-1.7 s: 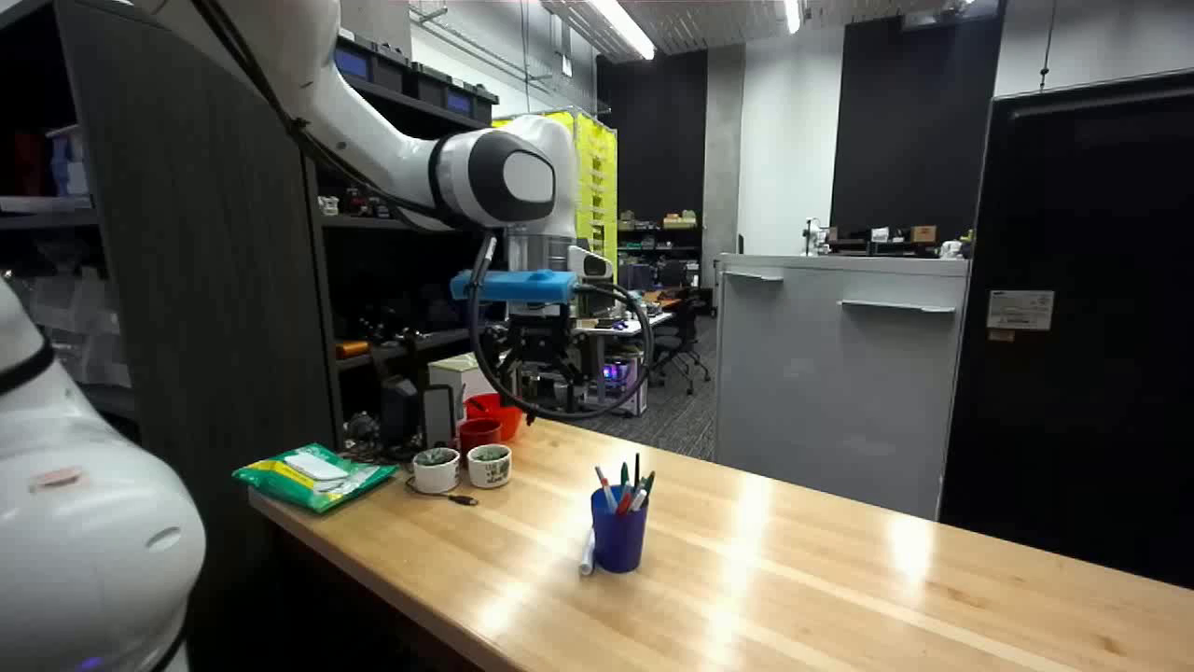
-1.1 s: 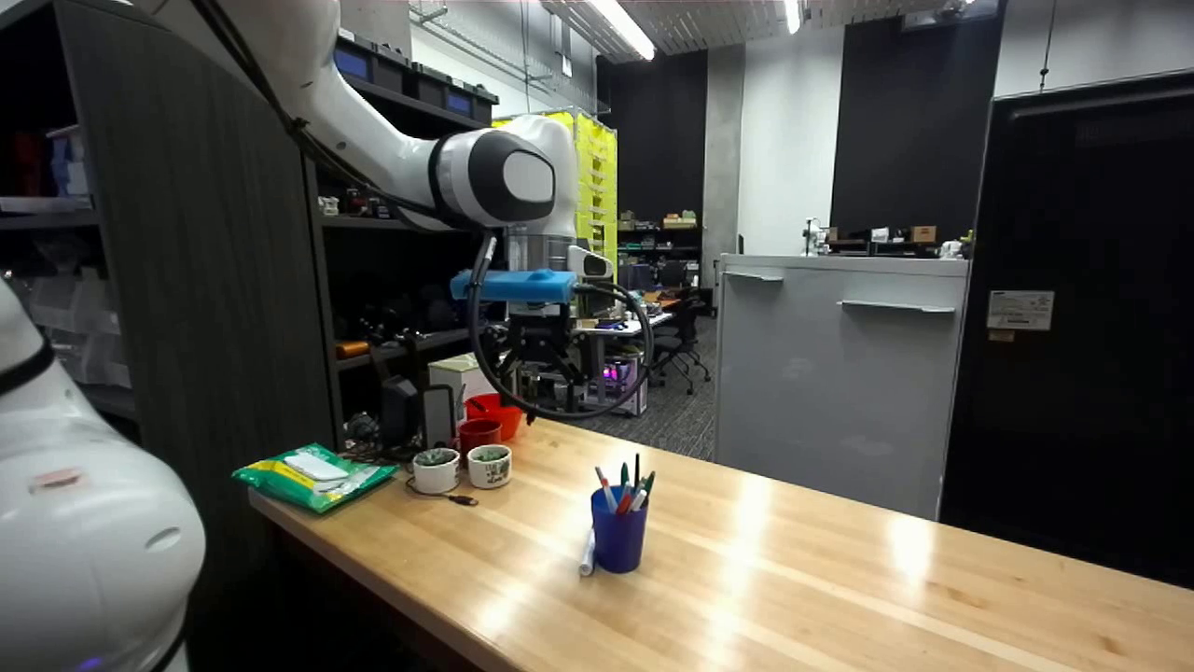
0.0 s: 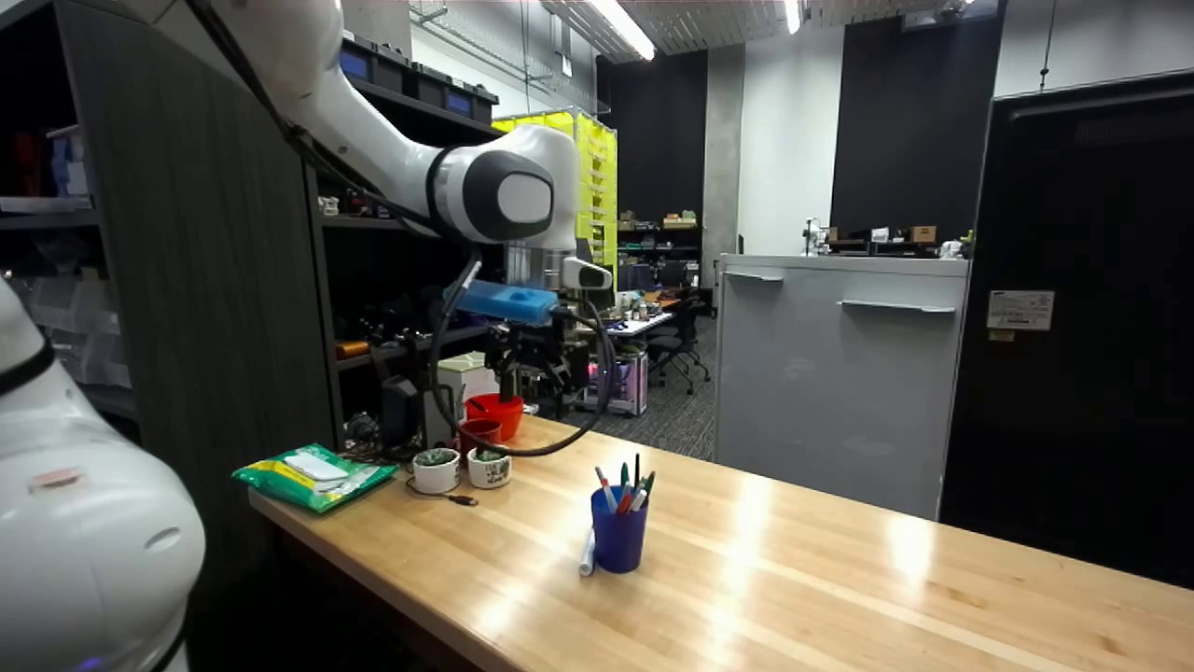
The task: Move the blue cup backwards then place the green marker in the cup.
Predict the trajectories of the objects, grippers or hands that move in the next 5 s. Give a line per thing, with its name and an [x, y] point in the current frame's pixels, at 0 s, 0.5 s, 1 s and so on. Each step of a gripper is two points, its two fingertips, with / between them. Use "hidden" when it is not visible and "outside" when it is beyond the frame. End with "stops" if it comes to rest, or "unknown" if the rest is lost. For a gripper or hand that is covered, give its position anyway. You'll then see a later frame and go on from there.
blue cup with pens: [619, 530] [619, 530] [619, 530] [619, 530] [619, 530] [619, 530] [619, 530] [628, 528] [637, 526] [649, 522] [663, 519]
gripper: [560, 420]/[509, 404] [553, 438]/[520, 416] [547, 466]/[533, 441] [546, 500]/[548, 471] [556, 509]/[555, 482] [568, 516]/[566, 488] [581, 526]/[578, 496] [596, 528]/[590, 497] [613, 529]/[606, 499] [629, 526]/[621, 496] [656, 519]/[648, 489]

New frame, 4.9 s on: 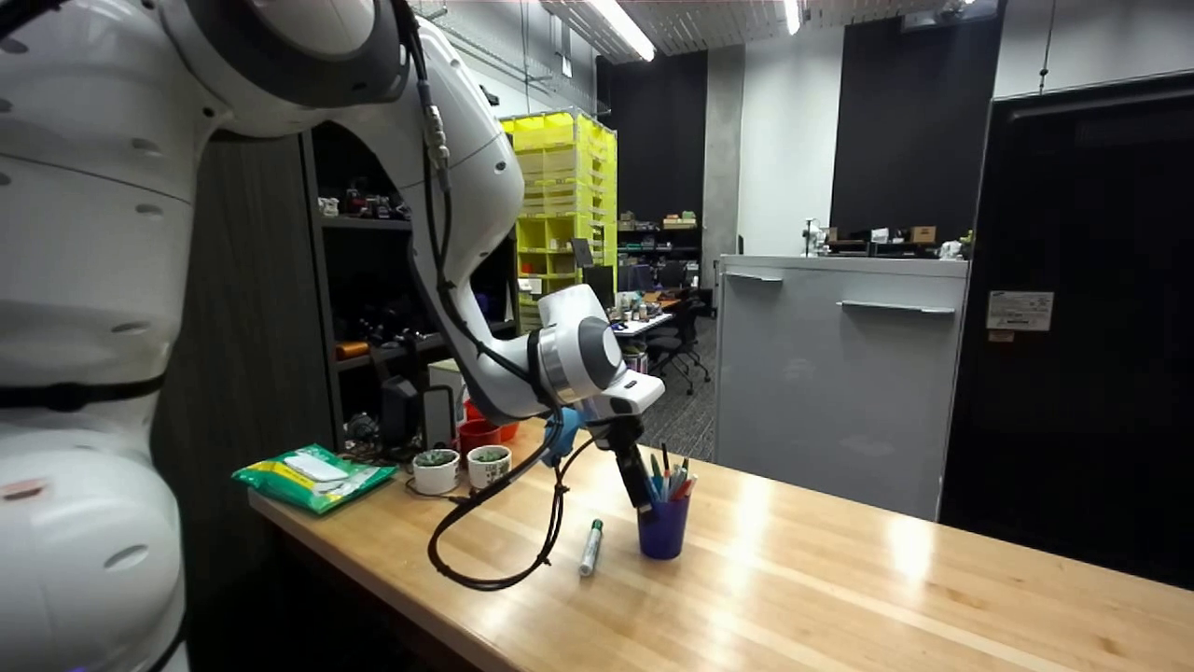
gripper: [653, 520]/[644, 490] [677, 521]/[668, 491] [672, 517]/[661, 489] [651, 494]/[639, 469] [590, 511]/[569, 487] [573, 526]/[531, 509] [576, 521]/[528, 508] [579, 520]/[520, 516] [597, 518]/[535, 519] [609, 520]/[551, 519] [617, 531]/[560, 527]

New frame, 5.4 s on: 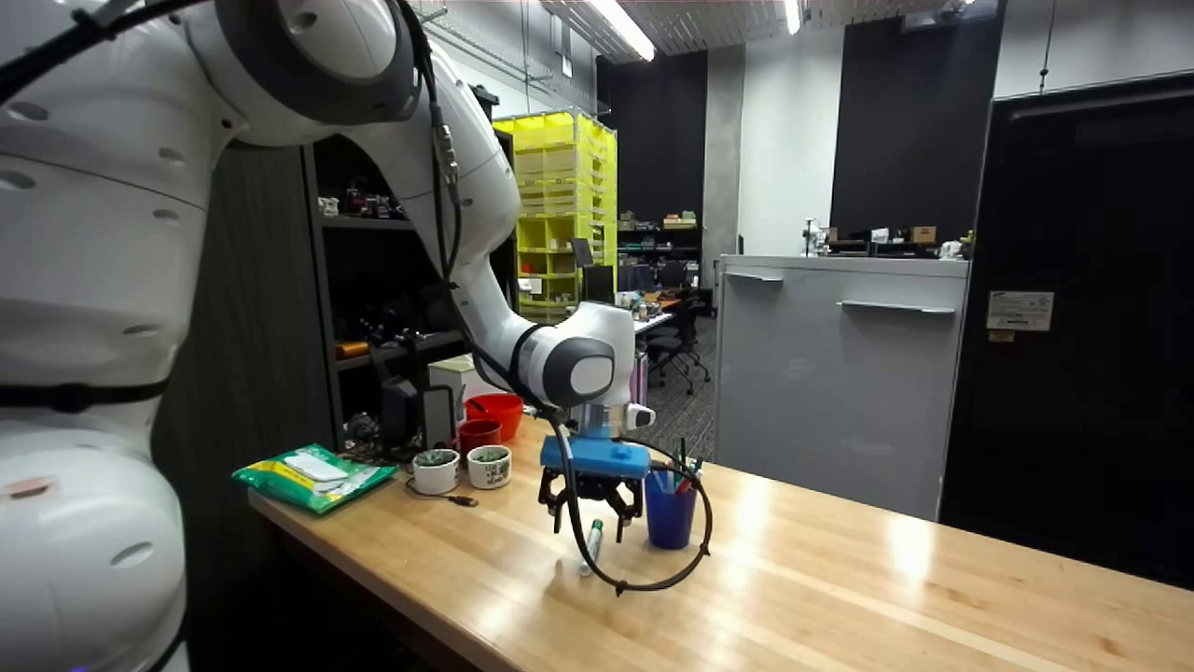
white marker with green cap: [591, 547] [591, 547] [591, 547] [597, 547] [595, 538] [592, 502] [597, 437] [612, 401] [624, 394] [629, 396] [632, 400]
gripper: [616, 538]/[559, 530] [617, 547]/[560, 537] [616, 551]/[569, 543] [606, 547]/[592, 545] [601, 544]/[590, 542] [598, 506]/[587, 506] [602, 436]/[591, 438] [616, 401]/[606, 403] [631, 393]/[620, 395] [639, 396]/[629, 398] [640, 396]/[630, 398]

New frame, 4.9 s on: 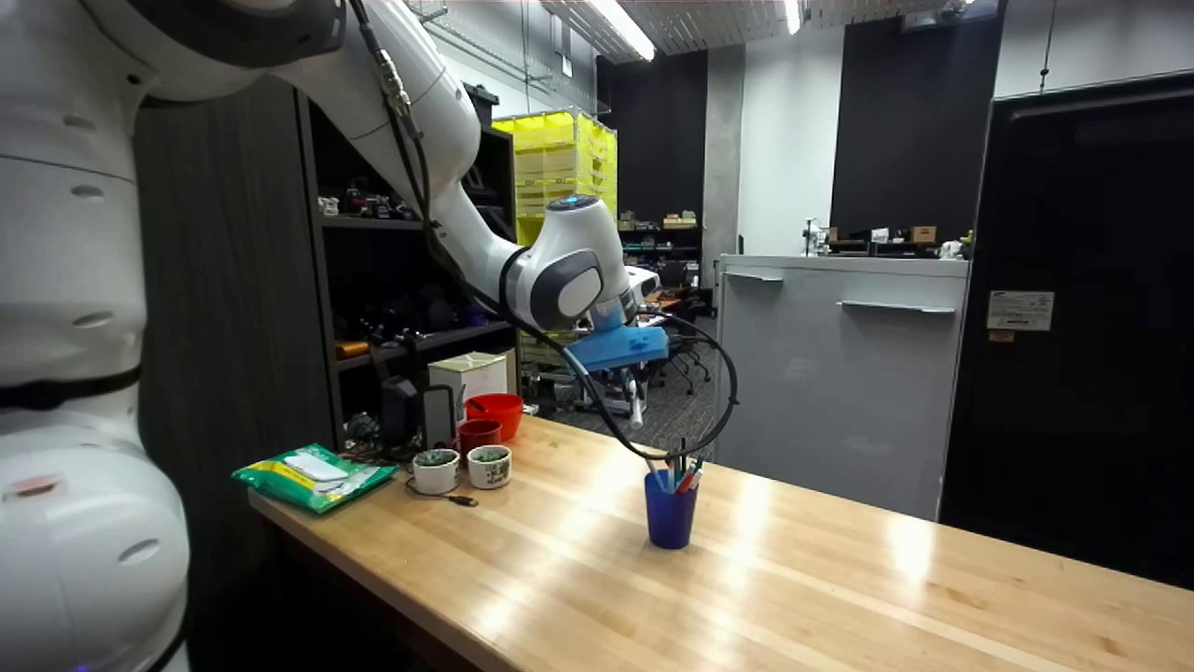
white marker with green cap: [632, 399] [632, 401] [632, 401] [633, 401] [638, 401] [661, 387] [686, 395] [689, 409] [685, 425] [683, 435] [681, 443]
gripper: [640, 396]/[630, 398] [640, 399]/[629, 400] [640, 399]/[630, 400] [640, 399]/[630, 400] [645, 399]/[634, 400] [665, 379]/[654, 380] [693, 385]/[682, 384] [697, 390]/[685, 388] [692, 405]/[681, 401] [686, 419]/[675, 415] [679, 424]/[668, 420]

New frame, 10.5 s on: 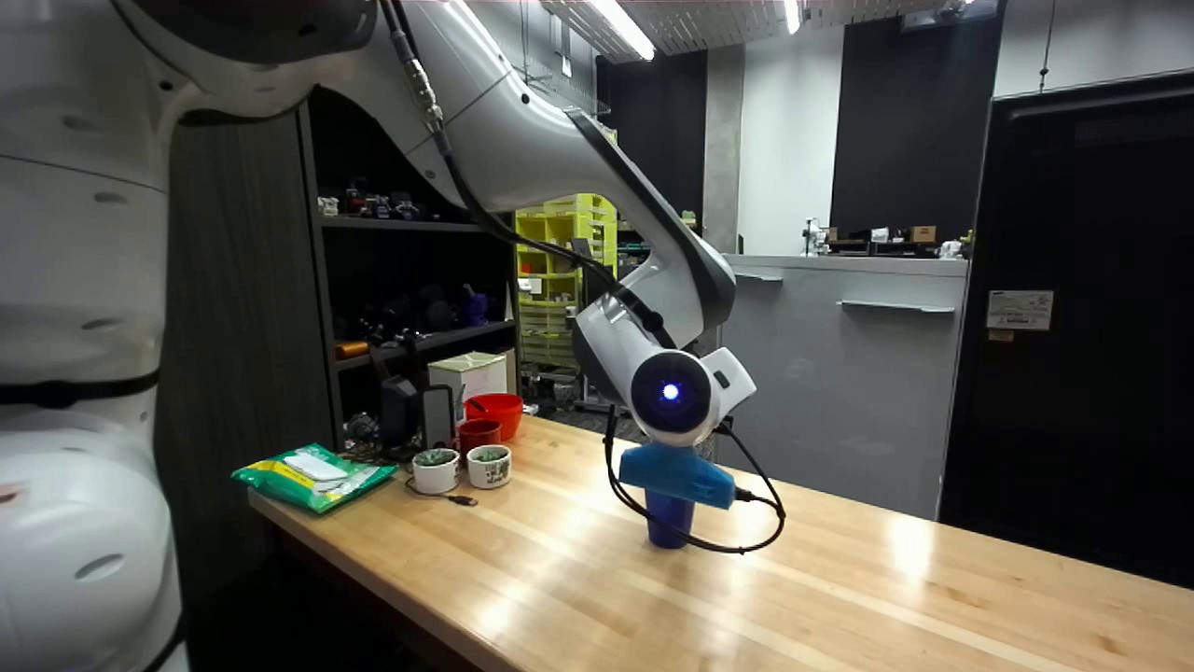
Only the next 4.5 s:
gripper: [689, 421]/[677, 418] [689, 421]/[677, 418] [692, 423]/[672, 419] [706, 430]/[658, 419] [718, 439]/[662, 426] [742, 444]/[684, 435] [755, 444]/[695, 442] [768, 401]/[707, 410] [764, 541]/[701, 531] [740, 544]/[682, 534]

